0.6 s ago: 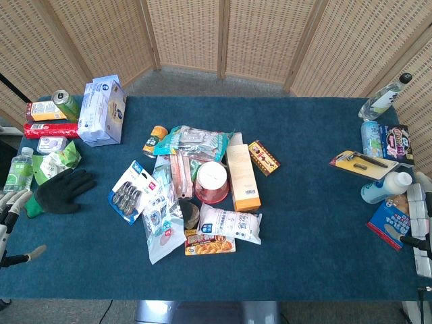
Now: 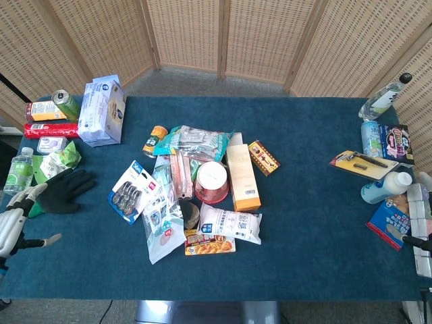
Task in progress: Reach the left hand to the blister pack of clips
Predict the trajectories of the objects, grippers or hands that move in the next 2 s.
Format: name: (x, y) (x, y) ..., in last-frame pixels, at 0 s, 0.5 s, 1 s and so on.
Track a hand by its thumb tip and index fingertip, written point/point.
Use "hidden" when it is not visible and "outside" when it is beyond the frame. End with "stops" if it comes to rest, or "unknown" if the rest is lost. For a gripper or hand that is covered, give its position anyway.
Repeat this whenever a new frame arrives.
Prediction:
blue and white blister pack of clips: (134, 192) (134, 192) (134, 193) (132, 196) (125, 198)
left robot hand: (61, 236)/(47, 185) (104, 205)/(92, 163) (132, 204)/(124, 164) (140, 204)/(131, 168) (138, 196)/(119, 173)
right robot hand: (387, 227)/(421, 173) (391, 225)/(427, 173) (393, 225)/(430, 173) (396, 224)/(431, 174) (397, 225)/(431, 175)

